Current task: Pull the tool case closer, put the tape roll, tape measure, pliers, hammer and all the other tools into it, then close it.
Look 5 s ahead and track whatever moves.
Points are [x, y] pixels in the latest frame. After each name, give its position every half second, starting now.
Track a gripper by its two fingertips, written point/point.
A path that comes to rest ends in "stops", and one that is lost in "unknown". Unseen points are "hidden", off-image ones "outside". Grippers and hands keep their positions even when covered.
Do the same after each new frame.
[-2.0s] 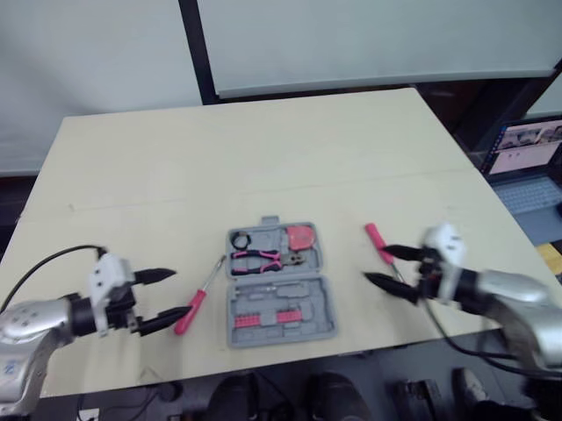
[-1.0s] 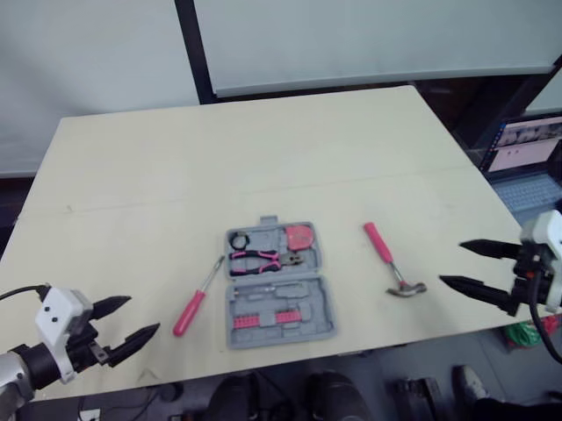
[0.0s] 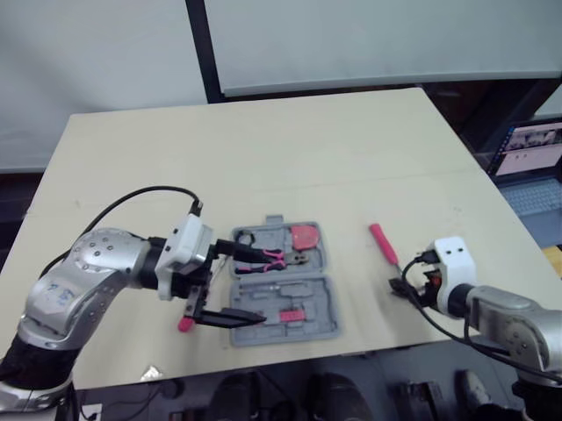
pink-handled hammer: [393, 262] [393, 262] [397, 261] [401, 262] [363, 269] [311, 282] [281, 296] [273, 302] stops
left gripper: [278, 258]/[267, 319] [276, 252]/[271, 309] [277, 247]/[275, 303] [278, 246]/[276, 302] [250, 260]/[247, 312] [220, 277]/[216, 325] [209, 286]/[204, 333] [210, 288]/[206, 335] [213, 287]/[208, 333] [216, 284]/[212, 330] [218, 280]/[215, 327]
right gripper: [418, 272]/[389, 281] [415, 272]/[392, 279] [413, 271]/[399, 276] [414, 272]/[404, 276] [380, 273]/[374, 279] [327, 278]/[325, 286] [296, 289]/[295, 298] [288, 295]/[288, 303] [288, 295]/[288, 310] [282, 296]/[282, 310] [268, 296]/[268, 303]

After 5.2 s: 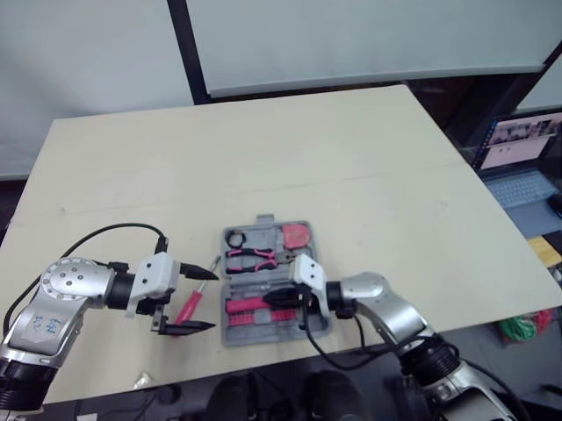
pink-handled screwdriver: [192, 300] [192, 300] [192, 300] [192, 300] [192, 300] [195, 299] [198, 298] [198, 298] [198, 298] [198, 297] [203, 295]
left gripper: [220, 278]/[216, 325] [220, 278]/[216, 325] [220, 278]/[217, 325] [220, 276]/[221, 322] [220, 274]/[226, 318] [114, 302]/[138, 331] [39, 324]/[77, 340] [118, 307]/[151, 325] [183, 293]/[211, 311] [190, 289]/[212, 303] [199, 292]/[209, 300]
right gripper: [263, 296]/[263, 300] [264, 296]/[264, 300] [266, 296]/[266, 300] [283, 286]/[282, 292] [304, 273]/[302, 283] [411, 260]/[398, 280] [477, 253]/[458, 286] [395, 253]/[388, 298] [329, 253]/[331, 306] [327, 252]/[328, 303] [333, 254]/[333, 304]

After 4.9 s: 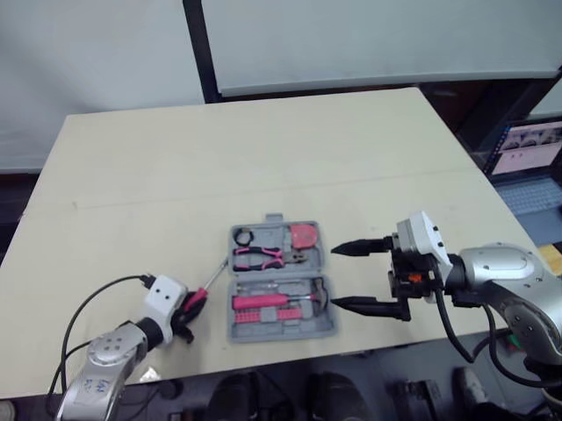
pink-handled screwdriver: [200, 294] [213, 299] [235, 306] [273, 318] [284, 321] [289, 325] [287, 327] stops
left gripper: [197, 292]/[207, 298] [208, 294]/[215, 307] [229, 300]/[232, 316] [268, 313]/[270, 327] [280, 317]/[282, 330] [286, 320]/[287, 332] [278, 307]/[279, 349] [284, 322]/[285, 333] [288, 324]/[288, 329] [261, 311]/[261, 315] [216, 290]/[216, 294]
right gripper: [330, 251]/[330, 301] [344, 268]/[346, 319] [357, 284]/[361, 335] [365, 296]/[370, 348] [371, 300]/[374, 351] [371, 302]/[373, 352] [368, 301]/[371, 351] [363, 295]/[366, 344] [362, 297]/[364, 345] [372, 286]/[371, 330] [387, 263]/[381, 302]

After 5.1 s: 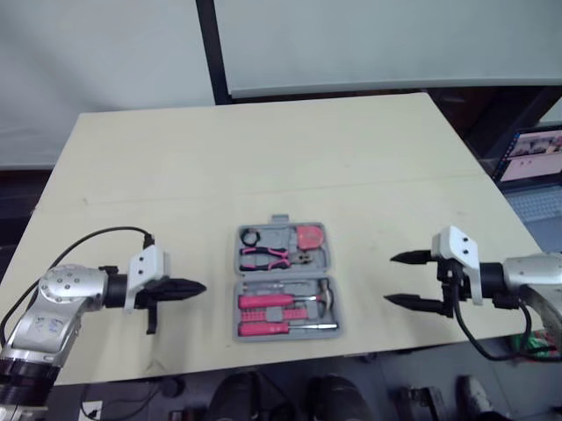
pink-handled hammer: [284, 299] [284, 299] [284, 299] [285, 303] [287, 311] [289, 320] stops
pink-handled screwdriver: [283, 328] [283, 328] [283, 328] [284, 332] [286, 342] [289, 353] [289, 350] stops
grey tool case: [284, 281] [284, 281] [284, 281] [285, 284] [287, 292] [289, 301] stops
left gripper: [206, 286]/[206, 289] [216, 279]/[216, 283] [234, 277]/[234, 281] [241, 278]/[241, 282] [243, 287]/[243, 290] [245, 296]/[244, 299] [240, 294]/[240, 297] [235, 292]/[235, 296] [227, 288]/[228, 335] [266, 329]/[266, 332] [274, 328]/[274, 332]
right gripper: [390, 259]/[383, 296] [356, 267]/[354, 279] [333, 269]/[333, 272] [328, 270]/[328, 273] [328, 277]/[329, 281] [328, 285]/[329, 289] [337, 282]/[337, 285] [345, 278]/[345, 281] [393, 261]/[385, 294] [365, 253]/[352, 272] [335, 259]/[335, 261]

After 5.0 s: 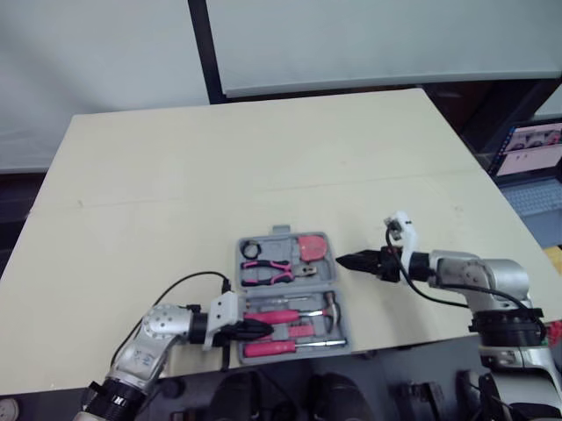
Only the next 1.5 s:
right gripper: [335, 259]/[335, 261] [325, 253]/[326, 256] [315, 247]/[317, 251] [306, 243]/[310, 246]

